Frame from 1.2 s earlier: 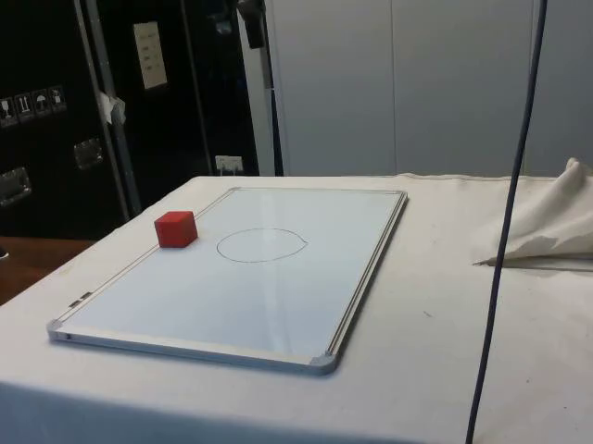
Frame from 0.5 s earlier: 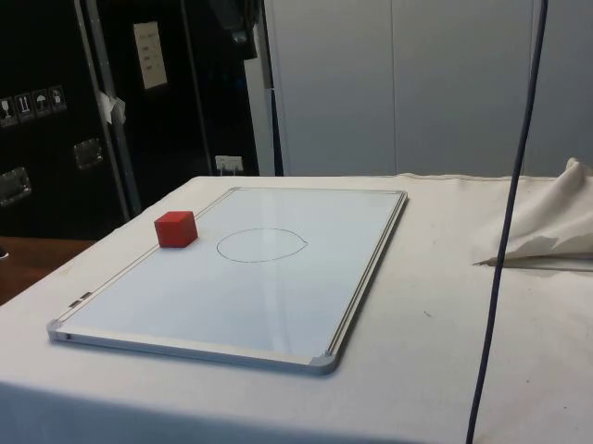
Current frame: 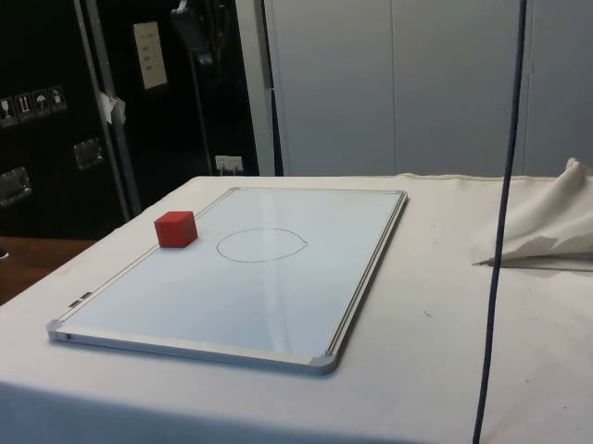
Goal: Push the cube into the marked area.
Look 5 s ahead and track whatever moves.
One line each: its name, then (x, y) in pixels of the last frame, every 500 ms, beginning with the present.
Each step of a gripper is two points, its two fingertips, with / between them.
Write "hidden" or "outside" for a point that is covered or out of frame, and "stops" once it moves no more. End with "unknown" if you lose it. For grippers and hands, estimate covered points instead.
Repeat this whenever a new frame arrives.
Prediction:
red cube: (176, 229) (176, 229) (176, 229) (176, 229) (176, 229) (177, 229) (178, 229) (185, 228) (199, 227) (210, 230) (224, 232)
black robot gripper: (209, 78)/(212, 76) (180, 107)/(183, 105) (158, 133)/(161, 131) (144, 152)/(147, 150) (138, 177)/(142, 175) (145, 196)/(149, 193) (152, 214)/(155, 212) (164, 224)/(168, 221) (183, 220)/(186, 217) (193, 224)/(197, 221) (206, 228)/(209, 225)

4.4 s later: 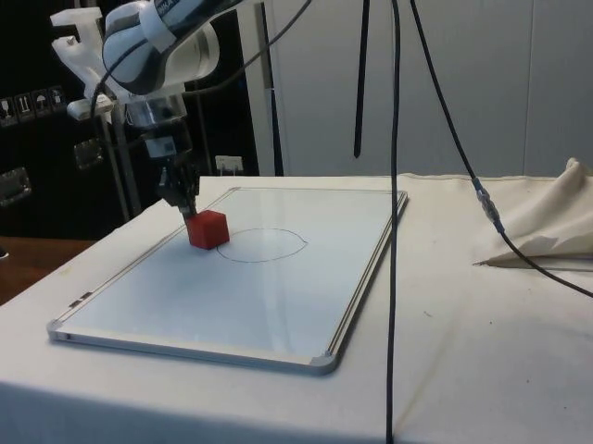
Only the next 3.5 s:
red cube: (208, 229) (221, 231) (235, 233) (243, 234) stops
black robot gripper: (191, 223)/(195, 220) (203, 227)/(207, 224) (216, 231)/(219, 229) (217, 228)/(220, 226) (204, 215)/(207, 213) (195, 202)/(198, 200) (186, 188)/(189, 186) (180, 179)/(183, 178)

